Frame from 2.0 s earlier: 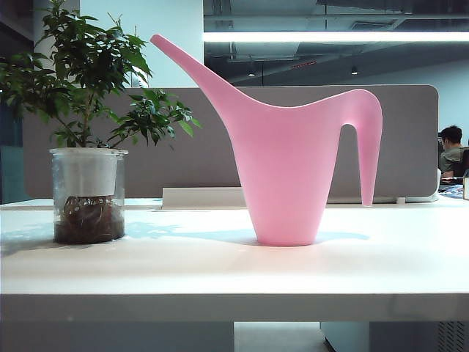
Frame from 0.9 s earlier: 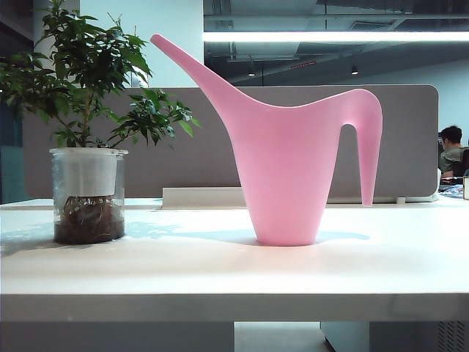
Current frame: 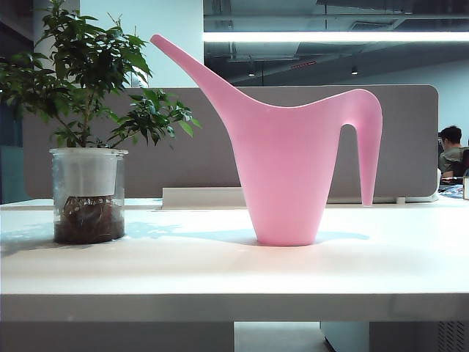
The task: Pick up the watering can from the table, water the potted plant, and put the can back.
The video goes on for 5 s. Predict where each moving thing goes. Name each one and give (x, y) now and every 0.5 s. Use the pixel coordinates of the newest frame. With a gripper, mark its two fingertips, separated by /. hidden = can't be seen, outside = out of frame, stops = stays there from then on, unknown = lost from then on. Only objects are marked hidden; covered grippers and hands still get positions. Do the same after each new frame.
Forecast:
pink watering can: (284, 147) (284, 147) (284, 147) (284, 147) (284, 147) (284, 147) (284, 147) (284, 147) (285, 147) (288, 141) (293, 41)
robot's right gripper: outside outside outside outside outside outside (438, 125)/(439, 125) (376, 156)/(413, 156) (344, 152)/(385, 152) (356, 144)/(370, 144) (363, 19)/(378, 17)

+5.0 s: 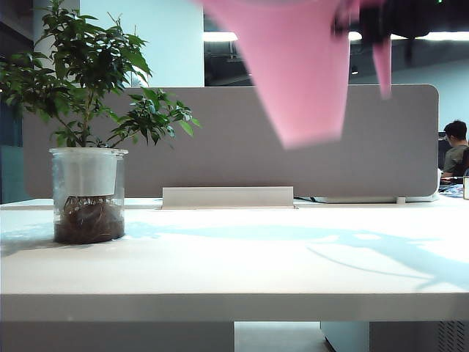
pink watering can: (293, 40) (303, 54) (303, 71) (284, 83) (268, 79) (272, 80) (269, 60) (252, 67) (258, 72) (279, 84) (307, 111)
robot's right gripper: (363, 24)/(377, 23) (362, 19)/(375, 13) (356, 30)/(367, 23) (327, 28)/(336, 19) (310, 23)/(320, 13) (304, 21)/(312, 10) outside outside outside (341, 60)/(354, 55) (371, 115)/(384, 116)

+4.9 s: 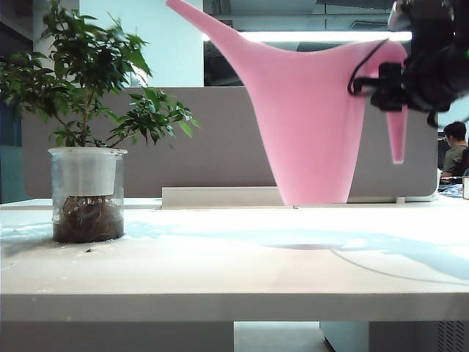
pink watering can: (309, 99) (301, 145) (298, 146) stops
robot's right gripper: (375, 101)/(389, 101) (364, 140)/(377, 140) (362, 135)/(403, 137) (437, 80)/(438, 80) (464, 94)/(465, 94) outside outside stops

